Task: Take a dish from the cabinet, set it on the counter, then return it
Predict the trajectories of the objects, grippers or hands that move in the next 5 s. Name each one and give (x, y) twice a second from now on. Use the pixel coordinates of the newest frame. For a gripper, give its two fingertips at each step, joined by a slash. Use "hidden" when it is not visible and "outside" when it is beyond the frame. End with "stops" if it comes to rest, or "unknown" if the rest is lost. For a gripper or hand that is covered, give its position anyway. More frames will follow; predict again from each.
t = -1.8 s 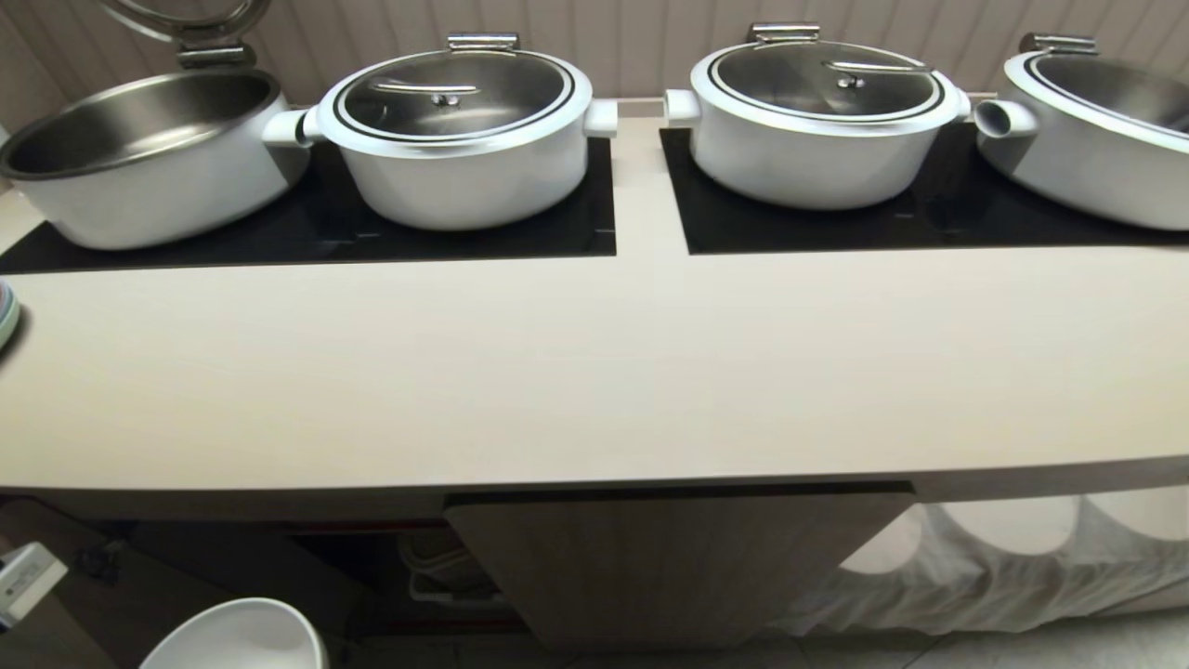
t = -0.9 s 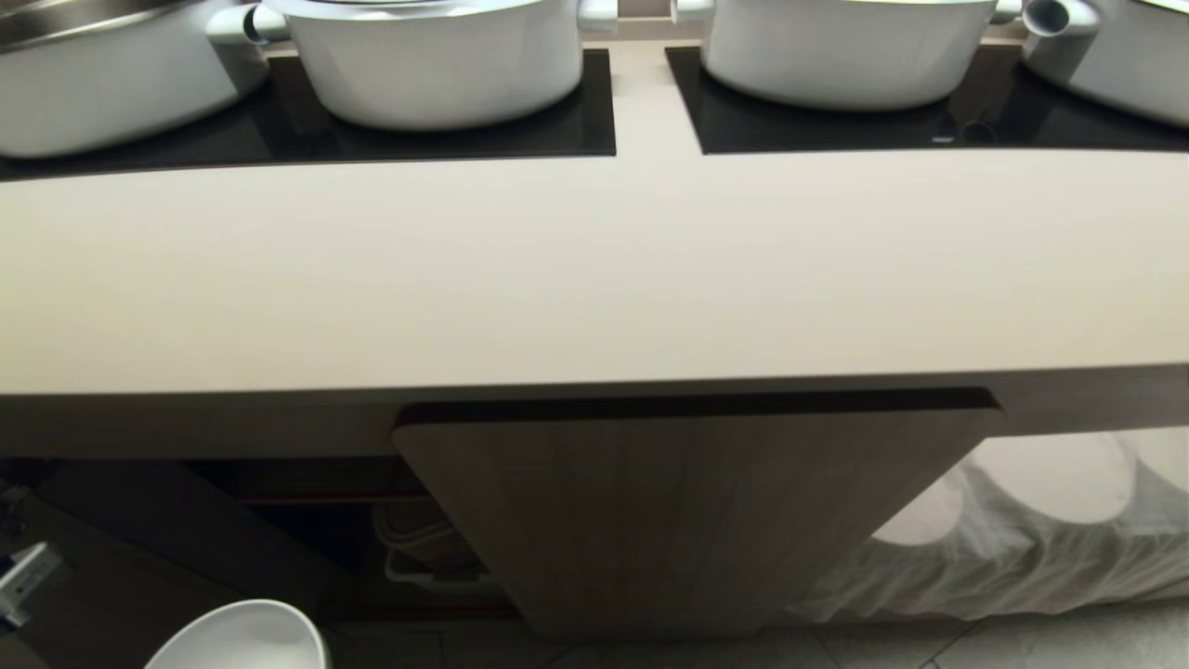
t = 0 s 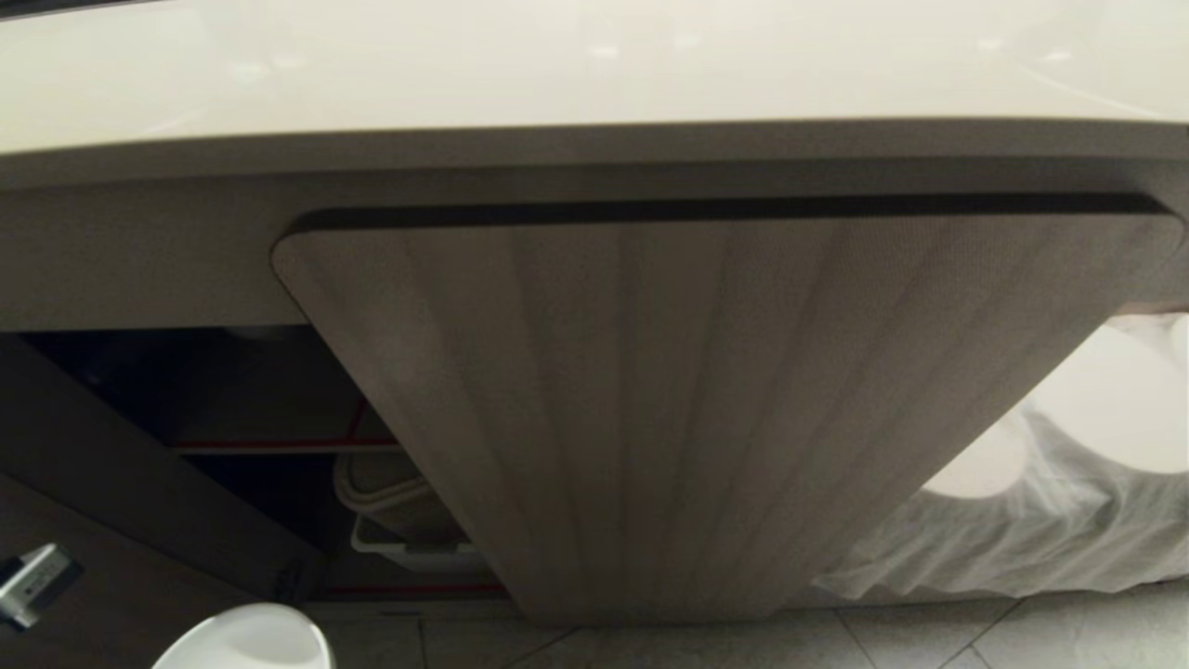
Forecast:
white bowl: (241, 665) (241, 667) (240, 665) (244, 626) (254, 578) (281, 521) (295, 475) (307, 452) (318, 427) stops
robot's left gripper: outside outside outside (174, 667)/(185, 662) (198, 599)/(208, 592) (230, 554)/(239, 546) (253, 518)/(260, 510) (267, 491)/(273, 483) (280, 463)/(286, 456) stops

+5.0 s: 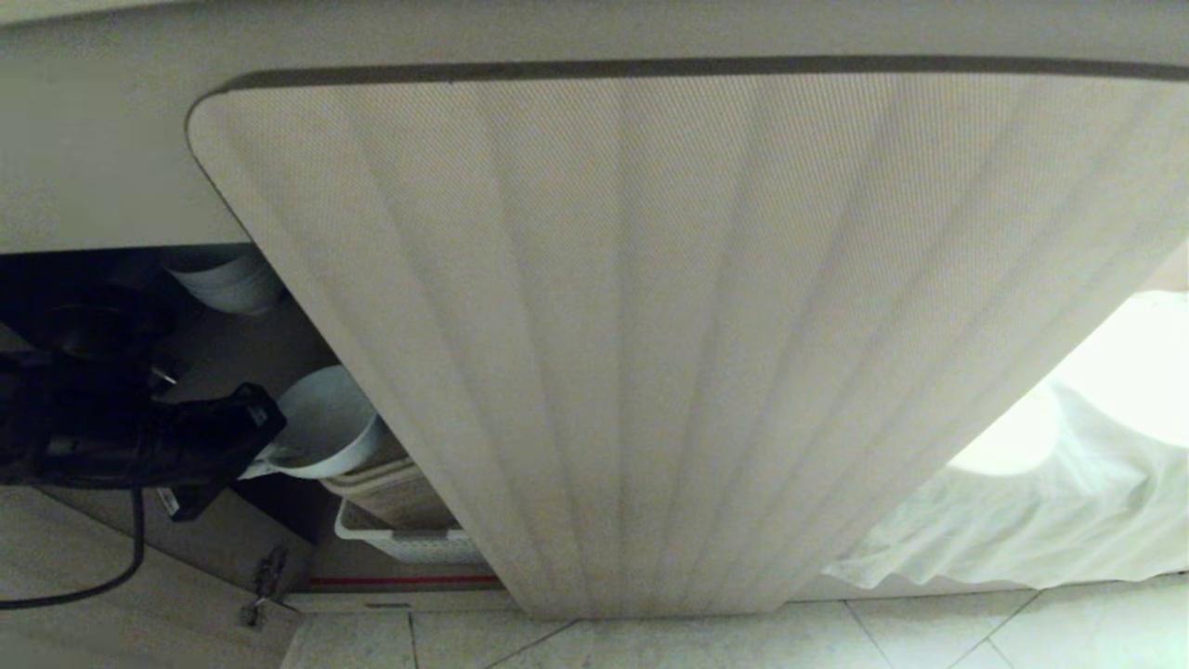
white bowl: (323, 422) (325, 406) (327, 387) (326, 380) (324, 364) (327, 350) (329, 347) (327, 344) stops
robot's left gripper: (284, 456)/(290, 449) (292, 438)/(297, 432) (295, 421)/(301, 414) (288, 418)/(293, 412) (294, 404)/(298, 397) (296, 388)/(300, 382) (294, 385)/(298, 379) (293, 378)/(297, 372) (294, 375)/(300, 362) (283, 394)/(310, 342) (278, 392)/(312, 325)

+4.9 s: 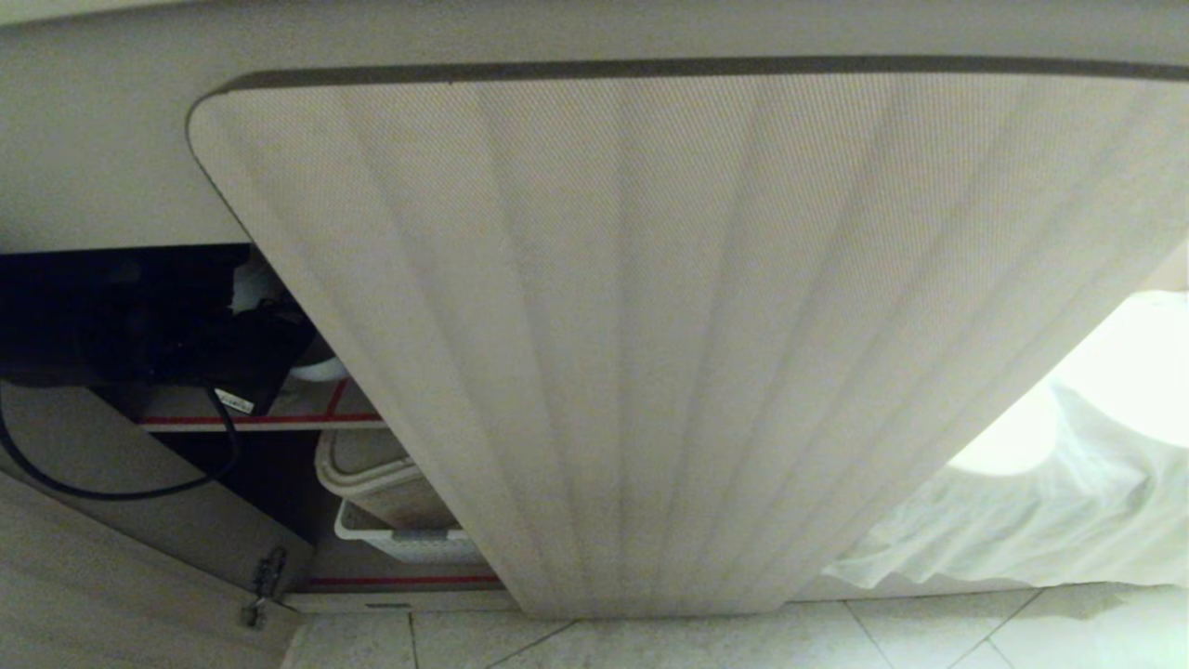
robot's left gripper: (279, 392)/(312, 328) (276, 393)/(313, 321) (270, 394)/(310, 320) (261, 376)/(309, 304) (259, 376)/(314, 309) (246, 361)/(309, 299) (236, 352)/(306, 298) (245, 344)/(321, 304) (282, 338)/(299, 330) (287, 352)/(290, 351) (265, 392)/(268, 391)

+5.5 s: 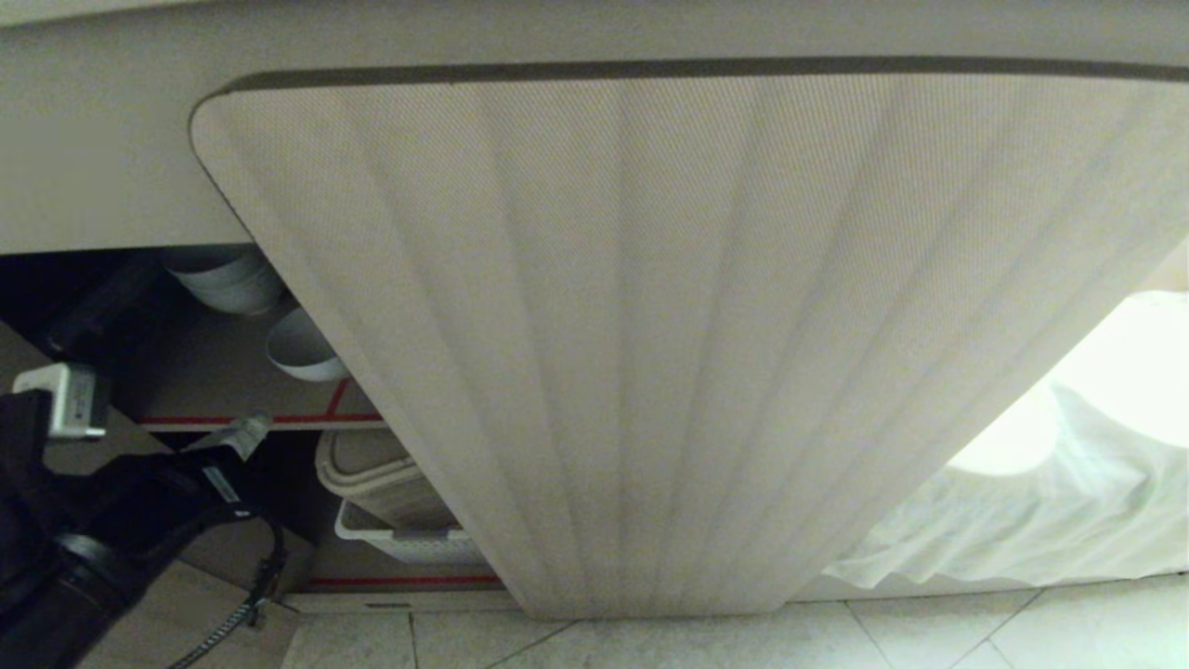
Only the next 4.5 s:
robot's left gripper: (249, 412)/(252, 412) (258, 411)/(261, 410) (256, 434)/(259, 433) (195, 510)/(198, 510) (102, 654)/(106, 654) outside outside stops

